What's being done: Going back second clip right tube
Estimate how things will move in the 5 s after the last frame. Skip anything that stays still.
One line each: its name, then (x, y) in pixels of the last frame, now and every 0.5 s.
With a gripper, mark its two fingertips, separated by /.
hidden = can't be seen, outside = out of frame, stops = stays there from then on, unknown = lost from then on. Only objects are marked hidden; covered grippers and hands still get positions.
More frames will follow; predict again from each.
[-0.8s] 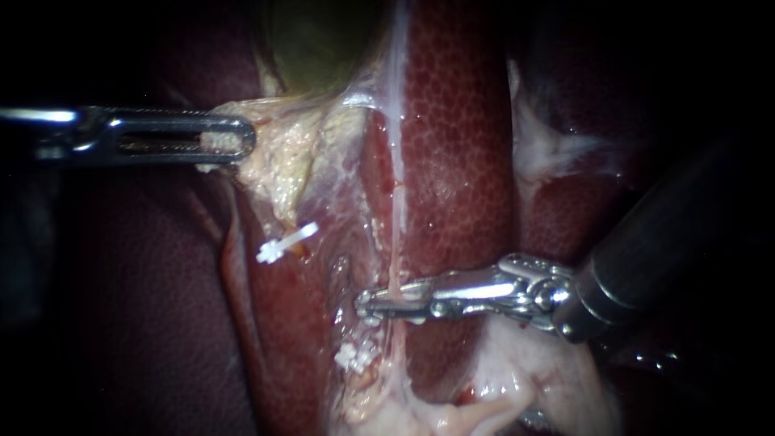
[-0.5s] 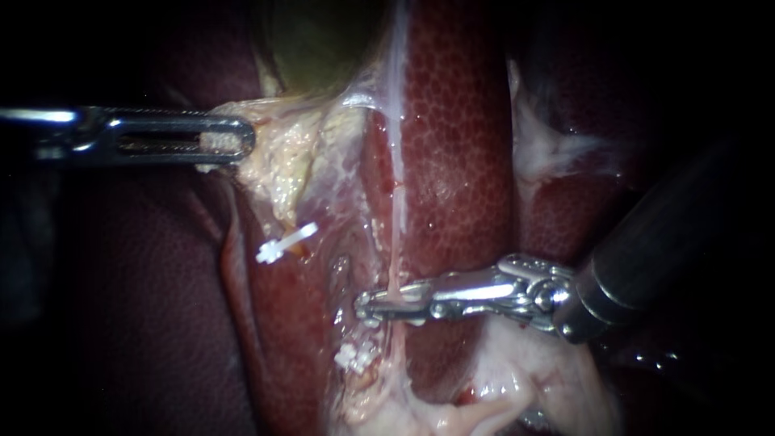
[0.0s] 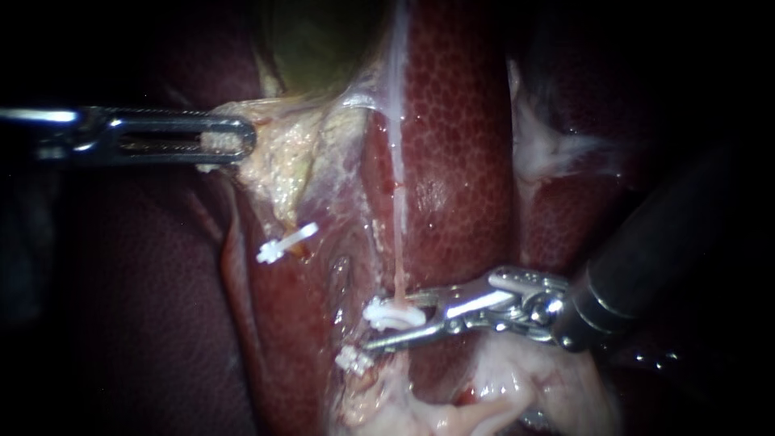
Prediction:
white surgical clip: (395, 311) (405, 309) (415, 306) (404, 315) (398, 316) (399, 305) (400, 293) (399, 291) (396, 303) (394, 309) (393, 312)
white surgical clip: (395, 320) (404, 318) (413, 316) (404, 326) (399, 327) (399, 314) (399, 302) (398, 299) (395, 312) (394, 320) (395, 324)
right gripper: (378, 302)/(362, 348) (398, 295)/(386, 346) (419, 288)/(409, 345) (395, 301)/(384, 360) (383, 303)/(372, 363) (391, 288)/(377, 350) (399, 274)/(383, 336) (396, 271)/(381, 331) (377, 284)/(366, 338) (393, 274)/(392, 330) (429, 243)/(435, 308)

